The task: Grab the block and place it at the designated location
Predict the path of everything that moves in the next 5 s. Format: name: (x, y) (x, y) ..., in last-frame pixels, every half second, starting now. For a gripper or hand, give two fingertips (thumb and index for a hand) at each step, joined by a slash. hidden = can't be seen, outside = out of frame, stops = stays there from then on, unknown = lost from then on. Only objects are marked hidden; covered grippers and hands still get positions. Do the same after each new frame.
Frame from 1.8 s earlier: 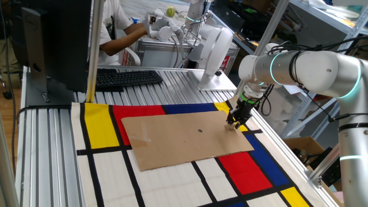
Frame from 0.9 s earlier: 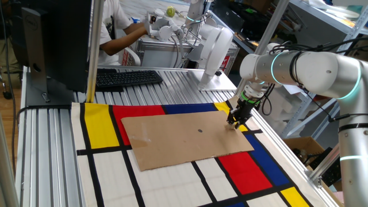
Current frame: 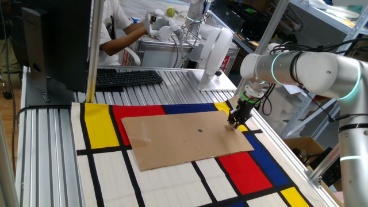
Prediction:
small wooden block: (231, 126) (231, 125) (232, 123) (232, 122) (233, 121) (233, 120) (230, 119) (228, 118) (225, 118) stops
hand on the left: (149, 25)/(152, 28) (149, 25)/(153, 27) (150, 24)/(153, 26) (150, 23)/(154, 25) (150, 22)/(154, 24) (149, 21)/(153, 23) (147, 20)/(150, 23) (143, 20)/(146, 22) (140, 21)/(143, 23) stops
hand on the right: (151, 21)/(154, 19) (151, 20)/(155, 18) (152, 18)/(155, 16) (152, 16)/(155, 15) (152, 15)/(155, 14) (151, 15)/(154, 13) (148, 14)/(152, 12) (145, 14)/(148, 12) (142, 14)/(145, 12) stops
gripper: (230, 128)/(234, 128) (231, 127)/(235, 127) (232, 126)/(236, 126) (231, 125)/(236, 125) (232, 123)/(237, 123) (232, 122)/(236, 123) (229, 122)/(234, 122) (226, 122)/(231, 122) (224, 121)/(228, 122) stops

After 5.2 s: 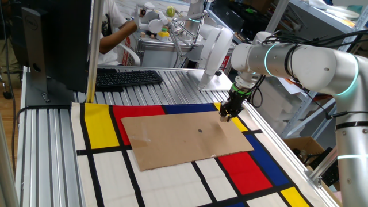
small wooden block: (224, 118) (223, 118) (223, 118) (223, 118) (222, 118) (220, 118) (217, 119) (214, 119) (212, 118) (211, 118) (208, 119)
hand on the left: (139, 21)/(142, 24) (146, 22)/(149, 25) (153, 24)/(156, 26) (155, 24)/(159, 27) (154, 25)/(157, 27) (152, 25)/(155, 27) (148, 25)/(152, 28) (145, 27)/(149, 29) (144, 28)/(147, 30) (141, 29)/(145, 31) (139, 30)/(142, 32)
hand on the right: (141, 14)/(144, 12) (148, 15)/(151, 14) (155, 17)/(158, 15) (157, 17)/(160, 16) (156, 18)/(159, 16) (153, 18)/(157, 16) (150, 19)/(154, 17) (148, 20)/(151, 18) (146, 21)/(149, 19) (144, 22)/(147, 20) (141, 23)/(145, 21)
gripper: (222, 121)/(227, 122) (222, 121)/(227, 121) (222, 121)/(227, 121) (223, 122)/(227, 121) (221, 121)/(225, 121) (219, 122)/(222, 121) (215, 121)/(219, 120) (213, 122)/(217, 121) (211, 121)/(216, 121) (209, 122)/(214, 121) (206, 122)/(210, 121)

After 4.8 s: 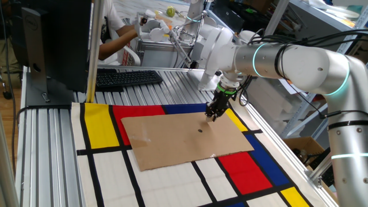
hand on the left: (140, 29)/(143, 32) (137, 30)/(141, 32) (135, 30)/(139, 33) (135, 30)/(139, 33) (137, 30)/(140, 32) (141, 28)/(144, 30) (145, 26)/(148, 28) (149, 24)/(152, 26) (150, 24)/(153, 26) stops
hand on the right: (142, 22)/(145, 21) (140, 23)/(143, 21) (138, 24)/(141, 22) (138, 24)/(141, 22) (139, 22)/(143, 21) (143, 21)/(146, 19) (147, 19)/(151, 17) (151, 17)/(155, 16) stops

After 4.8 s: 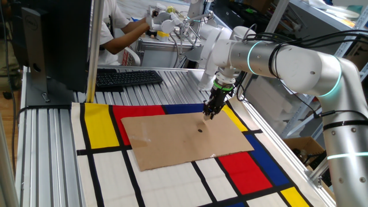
small wooden block: (207, 116) (204, 116) (202, 116) (198, 117) (196, 117) stops
hand on the left: (152, 22)/(155, 24) (149, 22)/(153, 24) (147, 22)/(151, 24) (143, 22)/(147, 25) (142, 23)/(145, 25) (141, 24)/(145, 26) (141, 24)/(144, 26) (142, 23)/(145, 25) (144, 20)/(147, 22) (146, 17)/(150, 19) (148, 21)/(154, 26)
hand on the right: (154, 15)/(157, 13) (151, 15)/(155, 13) (149, 15)/(152, 13) (145, 15)/(149, 13) (144, 16)/(148, 14) (143, 17)/(147, 15) (143, 17)/(147, 15) (144, 16)/(147, 13) (145, 13)/(149, 10) (148, 11)/(152, 8) (151, 9)/(155, 7)
gripper: (206, 120)/(210, 119) (206, 120)/(210, 119) (201, 120)/(206, 119) (197, 120)/(202, 119) (196, 121)/(200, 120) (195, 122)/(199, 121) (195, 122)/(199, 121) (192, 121)/(202, 120) (194, 115)/(210, 114) (197, 113)/(211, 112) (203, 114)/(212, 114)

